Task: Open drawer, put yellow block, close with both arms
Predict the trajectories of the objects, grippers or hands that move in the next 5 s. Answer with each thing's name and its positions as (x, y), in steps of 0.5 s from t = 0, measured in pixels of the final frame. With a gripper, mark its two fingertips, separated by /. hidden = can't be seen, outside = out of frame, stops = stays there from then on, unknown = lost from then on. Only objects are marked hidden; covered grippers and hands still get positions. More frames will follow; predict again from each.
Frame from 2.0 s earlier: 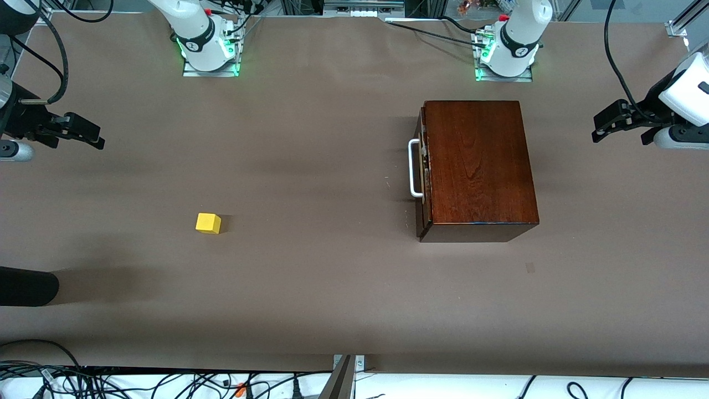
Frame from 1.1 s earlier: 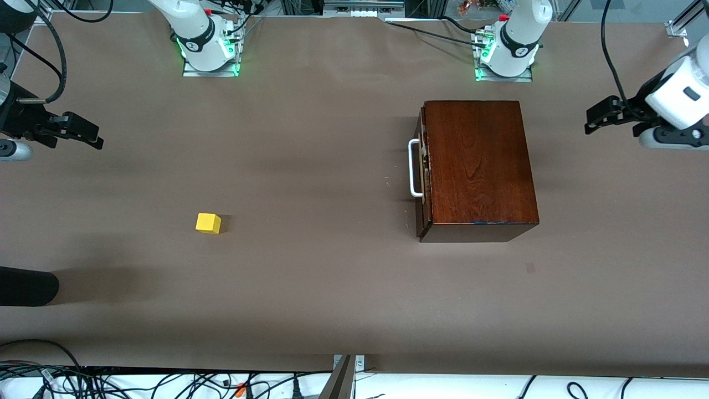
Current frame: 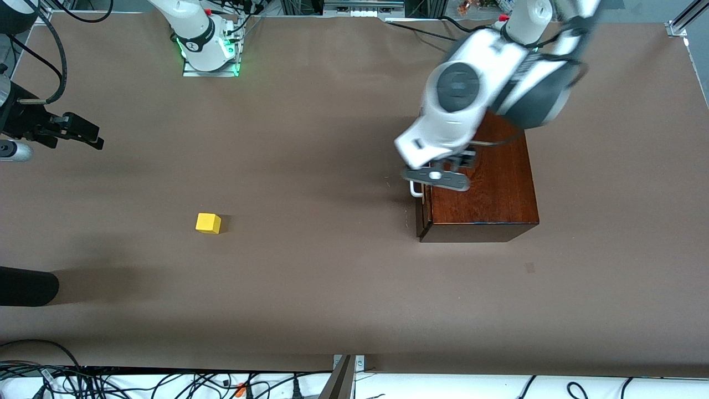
robot's left gripper: (420, 158)/(457, 165) (379, 167)/(410, 168) (389, 173)/(419, 173) (393, 171)/(422, 171) (395, 173)/(424, 172) (396, 168)/(425, 166) (397, 168)/(424, 166) (391, 171)/(419, 169) (384, 173)/(413, 170) (368, 172)/(398, 170) (360, 172)/(391, 170)

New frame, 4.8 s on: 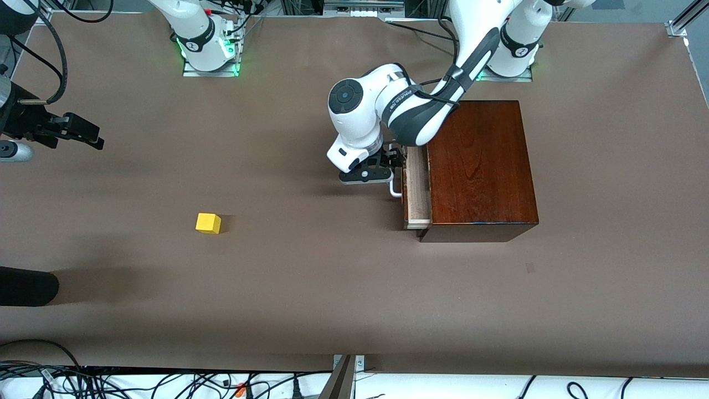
yellow block: (208, 223) (208, 223) (208, 223) (208, 223) (208, 223) (208, 223) (208, 223) (208, 223) (206, 222) (185, 204) (196, 165)
robot's left gripper: (361, 172)/(392, 170) (356, 172)/(387, 170) (351, 172)/(382, 171) (358, 168)/(391, 167) (424, 171)/(464, 171) (521, 183)/(565, 187) (578, 160)/(624, 162) (588, 143)/(634, 145) stops
robot's right gripper: (58, 144)/(100, 146) (58, 144)/(100, 146) (58, 144)/(100, 146) (58, 144)/(100, 146) (96, 151)/(138, 149) (131, 196)/(169, 194) (171, 232)/(202, 233) (192, 232)/(220, 235) (198, 228)/(219, 230) (178, 218)/(196, 219) (156, 165)/(180, 166)

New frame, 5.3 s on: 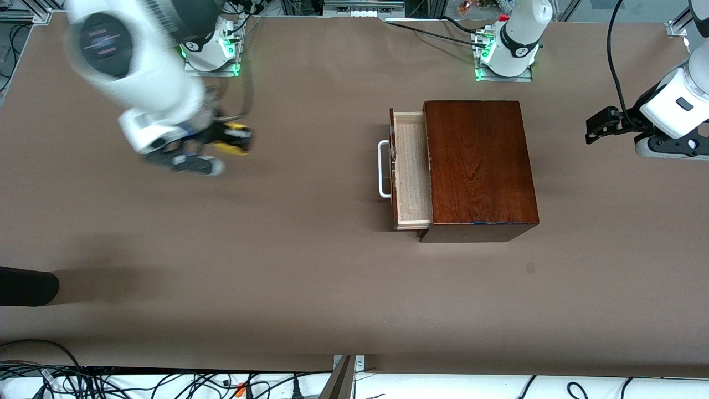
yellow block: (232, 137) (325, 133) (392, 139) (407, 158) (412, 163) (411, 167) stops
robot's left gripper: (591, 139)/(637, 141) (591, 139)/(637, 141) (591, 139)/(637, 141) (591, 139)/(637, 141) (591, 139)/(637, 141) (591, 139)/(637, 141) (588, 136)/(634, 139) (570, 117)/(613, 131) (506, 115)/(533, 145) (418, 114)/(431, 150) (365, 127)/(369, 161)
robot's right gripper: (218, 145)/(241, 149) (332, 122)/(348, 136) (386, 134)/(392, 153) (402, 154)/(404, 172) (408, 158)/(410, 175) (406, 163)/(407, 180) (406, 152)/(407, 182) (359, 150)/(367, 184) (228, 162)/(257, 188) (126, 153)/(165, 163) (75, 152)/(116, 153)

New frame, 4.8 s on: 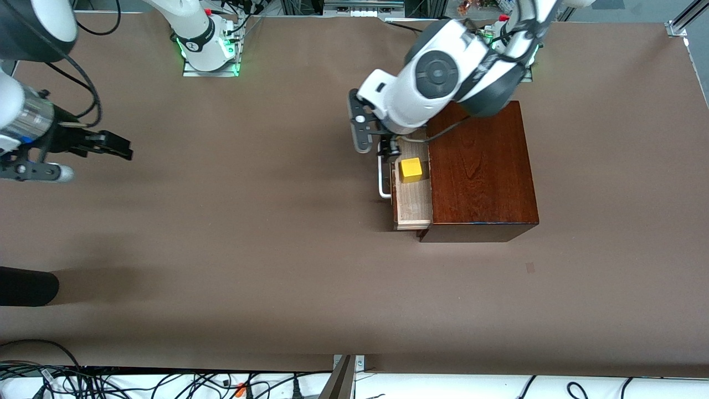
wooden drawer with white handle: (405, 170) (405, 170) (405, 170) (413, 170) (420, 170) stops
robot's left gripper: (374, 120)/(380, 154) (367, 142)/(367, 172) (375, 157)/(372, 186) (388, 161)/(383, 191) (408, 166)/(404, 197) (407, 166)/(403, 197) (390, 147)/(402, 179) (430, 135)/(458, 162) (498, 150)/(535, 173) (579, 153)/(626, 162) (597, 144)/(643, 143)
robot's right gripper: (87, 153)/(128, 156) (69, 150)/(110, 151) (67, 148)/(109, 149) (65, 145)/(107, 147) (67, 146)/(108, 147) (66, 146)/(108, 147) (66, 146)/(108, 147) (66, 146)/(108, 148) (64, 148)/(106, 149) (61, 144)/(104, 145) (61, 143)/(103, 144)

